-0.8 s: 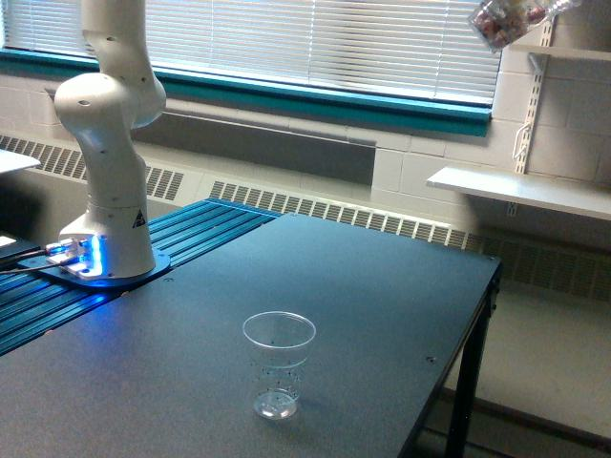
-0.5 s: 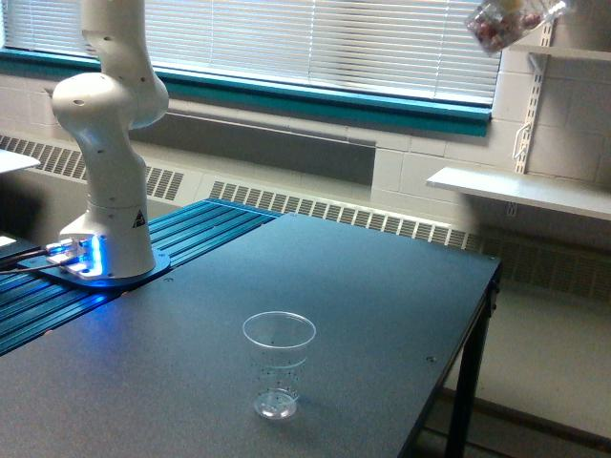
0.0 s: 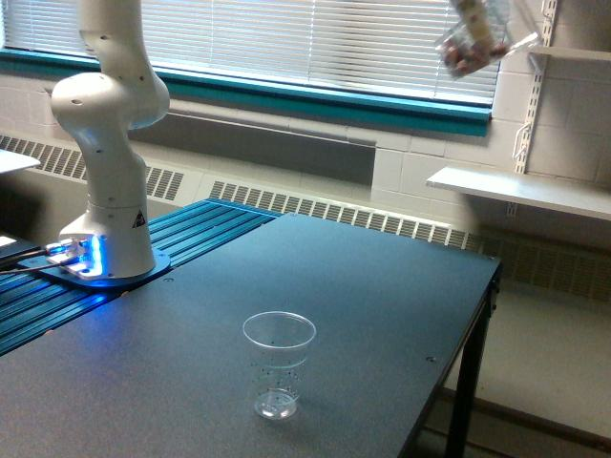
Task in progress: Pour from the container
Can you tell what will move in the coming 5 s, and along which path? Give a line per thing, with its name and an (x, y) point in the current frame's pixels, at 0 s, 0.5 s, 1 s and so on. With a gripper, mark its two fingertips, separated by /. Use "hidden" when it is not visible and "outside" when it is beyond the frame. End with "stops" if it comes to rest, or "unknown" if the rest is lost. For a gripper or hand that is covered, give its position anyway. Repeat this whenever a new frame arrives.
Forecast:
clear plastic pouring cup: (487, 36) (432, 71) (380, 121) (336, 159) (302, 184) (275, 215) (265, 241) (261, 263) (270, 264) stops
red and white wrapped candies: (471, 55) (413, 89) (358, 135) (317, 168) (285, 191) (262, 218) (256, 245) (253, 272) (266, 306) (274, 336) (274, 339)
gripper: (486, 38)/(486, 39) (429, 70)/(431, 71) (371, 126)/(374, 126) (327, 163)/(331, 163) (293, 187)/(297, 187) (263, 215)/(268, 214) (242, 241)/(247, 241) (247, 255)/(252, 255) (257, 255)/(262, 254) (262, 255)/(267, 254) (266, 251)/(271, 250)

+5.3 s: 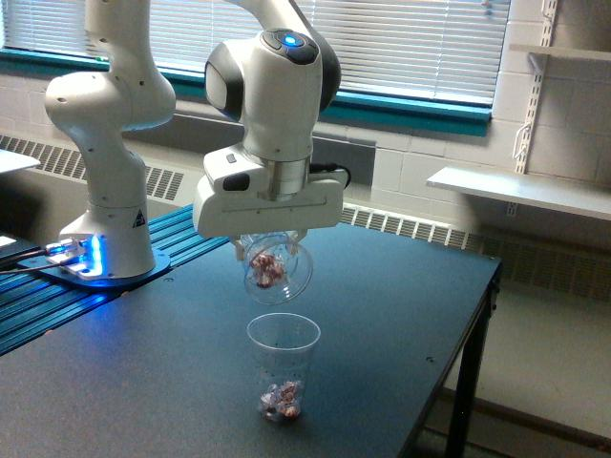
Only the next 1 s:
red and white wrapped candies: (274, 340) (281, 391) (282, 398)

